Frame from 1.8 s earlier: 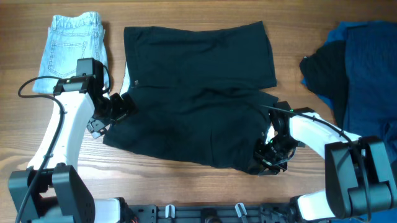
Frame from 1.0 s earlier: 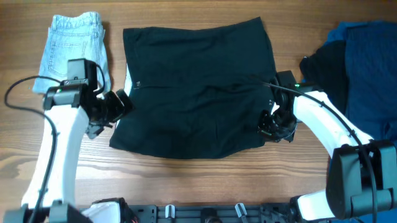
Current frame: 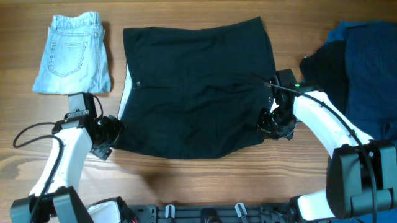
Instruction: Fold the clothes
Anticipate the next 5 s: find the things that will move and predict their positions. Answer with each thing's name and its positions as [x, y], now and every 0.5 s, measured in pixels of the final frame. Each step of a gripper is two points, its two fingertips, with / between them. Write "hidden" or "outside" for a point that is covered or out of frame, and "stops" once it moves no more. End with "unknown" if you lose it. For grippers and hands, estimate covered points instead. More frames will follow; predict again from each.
black shorts: [196, 92] [197, 92] [198, 92] [198, 92] [199, 93] [199, 93] [199, 93] [199, 93] [197, 95] [196, 105] [198, 91]
robot's left gripper: [112, 149]/[124, 130] [119, 144]/[122, 139] [124, 139]/[124, 139] [122, 136]/[122, 136] [122, 136]/[122, 135] [122, 135]/[122, 135] [121, 135]/[122, 134] [122, 135]/[122, 135] [121, 145]/[121, 145] [131, 156]/[131, 156] [116, 134]/[116, 134]
robot's right gripper: [263, 136]/[263, 136] [263, 136]/[263, 136] [265, 137]/[265, 137] [267, 149]/[268, 149] [257, 152]/[271, 159] [257, 152]/[271, 161] [247, 152]/[264, 166] [259, 163]/[259, 164] [273, 137]/[273, 137] [285, 135]/[285, 135] [281, 91]/[281, 91]

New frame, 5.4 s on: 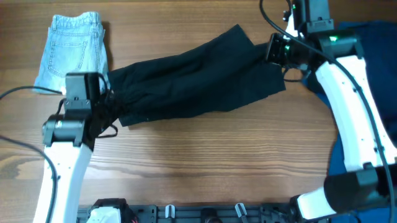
robot's left gripper: [113, 106]/[113, 106] [117, 101]/[120, 99] [114, 60]/[119, 56] [139, 75]/[139, 75] [117, 74]/[126, 69] [109, 62]/[116, 58] [119, 63]/[124, 60] [118, 63]/[118, 63] [109, 83]/[116, 78] [124, 57]/[124, 57] [139, 74]/[139, 74]
robot's right gripper: [271, 52]/[271, 53] [257, 42]/[257, 42] [244, 26]/[263, 29] [253, 64]/[254, 64] [260, 83]/[261, 83] [261, 83]/[262, 83] [260, 83]/[262, 83] [260, 83]/[262, 83] [259, 82]/[263, 83] [269, 39]/[269, 39] [239, 40]/[241, 40]

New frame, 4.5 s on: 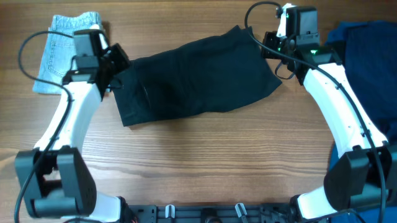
black shorts: [197, 78] [198, 78] [199, 77] [200, 77] [202, 78] [202, 80] [207, 90] [210, 92] stops
robot's left gripper: [124, 57]/[124, 57] [139, 74]/[139, 74] [138, 71]/[138, 71] [149, 64]/[149, 64] [147, 55]/[149, 54] [124, 76]/[130, 73] [119, 86]/[130, 80] [126, 94]/[147, 87] [122, 97]/[141, 90] [126, 98]/[146, 91] [138, 96]/[139, 96]
robot's right gripper: [269, 39]/[269, 39] [239, 40]/[241, 40] [241, 40]/[244, 39] [271, 53]/[272, 54] [272, 59]/[272, 59] [264, 87]/[264, 87] [271, 114]/[271, 115] stops

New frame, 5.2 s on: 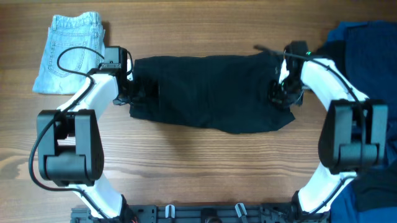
black shorts: [210, 92] [199, 87] [190, 84] [186, 83] [181, 79] [180, 79] [180, 79] [181, 80] [182, 81] [184, 81] [186, 81]
robot's left gripper: [138, 95]/[138, 95] [129, 69]/[130, 69] [127, 58]/[127, 58] [126, 58]/[127, 58] [123, 53]/[123, 53] [131, 55]/[131, 55] [131, 57]/[131, 57] [129, 58]/[129, 58] [134, 59]/[134, 59] [139, 59]/[140, 59] [142, 59]/[142, 59]
robot's right gripper: [273, 105]/[273, 105] [236, 74]/[236, 74] [188, 111]/[188, 111] [179, 110]/[180, 110] [182, 80]/[182, 80] [174, 85]/[174, 85] [171, 83]/[171, 83] [189, 54]/[189, 54] [177, 63]/[177, 63] [178, 62]/[178, 62] [237, 54]/[237, 54]

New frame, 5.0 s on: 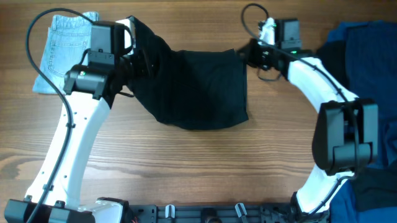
black shorts: [186, 81] [195, 84] [205, 87] [207, 88] [209, 90] stops
robot's left gripper: [142, 59]/[142, 59] [165, 61]/[166, 61] [205, 72]/[205, 72] [224, 83]/[225, 84] [218, 78]/[245, 86] [217, 86]/[217, 86] [221, 111]/[221, 111] [224, 114]/[224, 114] [243, 119]/[243, 119] [250, 128]/[250, 128] [226, 95]/[226, 95]
robot's right gripper: [237, 54]/[237, 54] [261, 81]/[262, 82] [263, 83]/[263, 83] [263, 83]/[263, 83] [267, 66]/[270, 68] [234, 42]/[235, 42] [225, 64]/[225, 64] stops

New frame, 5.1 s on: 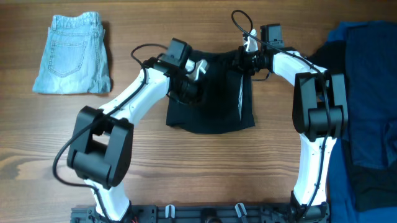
black shorts: [210, 92] [210, 92] [210, 92] [210, 92] [210, 92] [207, 93] [195, 83] [187, 77] stops
robot's left gripper: [215, 103]/[215, 103] [208, 121]/[208, 121] [193, 61]/[195, 61] [174, 58]/[174, 58] [191, 84]/[191, 84] [215, 120]/[215, 120] [157, 100]/[159, 99] [138, 78]/[159, 67] [156, 108]/[182, 95] [163, 121]/[184, 103] [159, 112]/[179, 92]
robot's right gripper: [225, 63]/[225, 64] [224, 63]/[225, 63] [229, 57]/[229, 57] [234, 80]/[235, 80] [298, 54]/[322, 69] [306, 55]/[331, 71] stops

